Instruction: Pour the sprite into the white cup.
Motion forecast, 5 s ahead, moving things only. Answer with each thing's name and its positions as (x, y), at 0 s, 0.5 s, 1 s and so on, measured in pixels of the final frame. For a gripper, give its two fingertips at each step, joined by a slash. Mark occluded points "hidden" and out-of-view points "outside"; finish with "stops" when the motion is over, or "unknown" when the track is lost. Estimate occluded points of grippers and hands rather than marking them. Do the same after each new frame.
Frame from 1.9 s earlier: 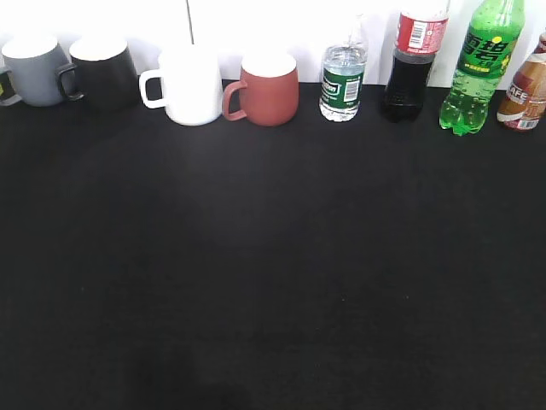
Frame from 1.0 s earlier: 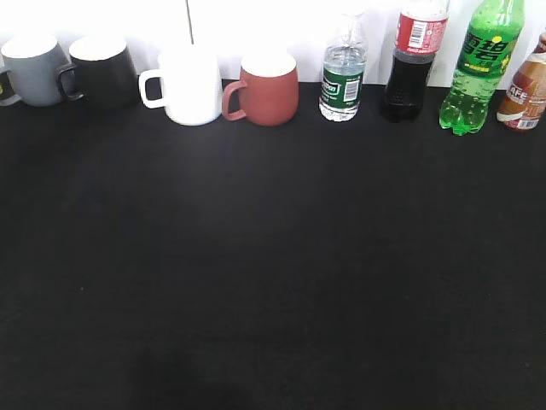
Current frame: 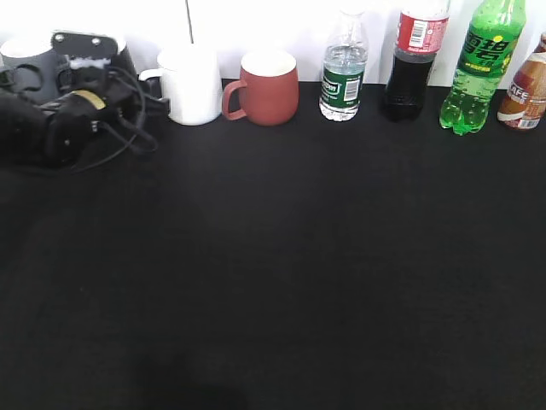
white cup: (188, 85) (190, 82) (192, 79) (164, 23) (135, 66) (132, 71) (132, 70) (133, 71) (150, 82) (214, 121) (225, 145)
green Sprite bottle: (484, 58) (484, 58) (484, 58) (484, 58) (484, 58) (484, 58) (485, 58) (493, 54) (505, 34) (430, 22) (372, 41)
robot's left gripper: (133, 88)/(155, 89) (144, 76)/(159, 77) (157, 71)/(160, 71) outside (71, 41)/(74, 41) (69, 42)/(73, 43) (71, 41)/(74, 41) (71, 41)/(74, 41) (86, 43)/(89, 44) (167, 69)/(170, 70) (183, 89)/(186, 91)
robot's right gripper: outside outside outside outside outside (483, 82)/(538, 78) (454, 88)/(503, 88) (454, 85)/(484, 86) (496, 32)/(534, 28) (390, 53)/(423, 16) (391, 51)/(407, 6)

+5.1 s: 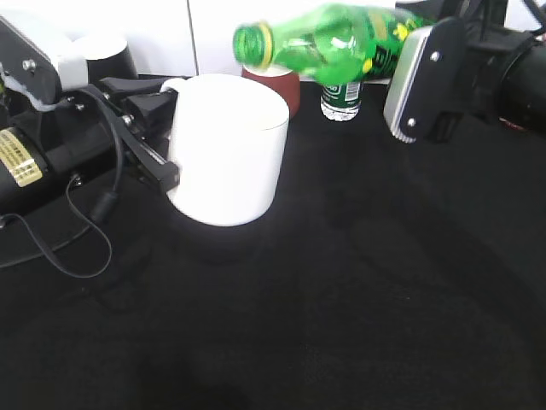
white cup: (226, 149) (224, 163) (225, 160) (225, 160) (225, 160) (202, 136) (164, 96) (172, 78) (191, 82) stops
green Sprite bottle: (363, 44) (363, 54) (363, 63) (363, 58) (361, 50) (397, 40) (458, 31) (485, 26) (486, 26) (511, 39) (488, 54)
robot's left gripper: (183, 89)/(186, 91) (184, 107)/(186, 109) (184, 101)/(187, 103) (184, 101)/(187, 103) (184, 101)/(187, 103) (169, 70)/(172, 72) (68, 60)/(71, 60) (140, 66)/(143, 66) (145, 69)/(158, 70) (82, 81)/(103, 85) (48, 68)/(72, 72)
robot's right gripper: (392, 56)/(406, 11) (395, 54)/(403, 10) (396, 59)/(402, 17) (397, 52)/(402, 9) (397, 52)/(402, 10) (387, 64)/(413, 30) (423, 24)/(459, 22) (451, 28)/(487, 29) (451, 28)/(488, 29) (493, 42)/(528, 45) (457, 80)/(485, 82)

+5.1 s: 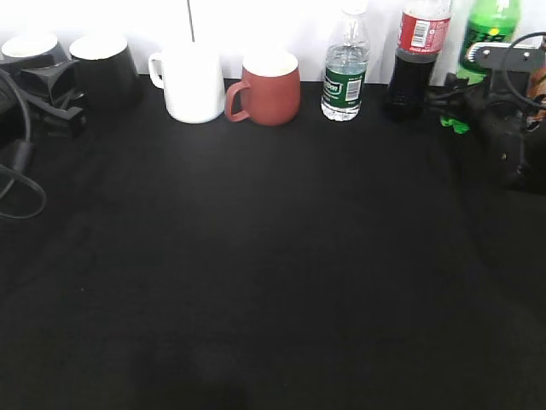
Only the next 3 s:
robot's left gripper: (48, 68)/(72, 72) (49, 68)/(72, 72) (5, 176)/(56, 183) outside outside outside outside
robot's right gripper: (453, 81)/(480, 82) (444, 104)/(489, 104) (528, 143)/outside outside stops

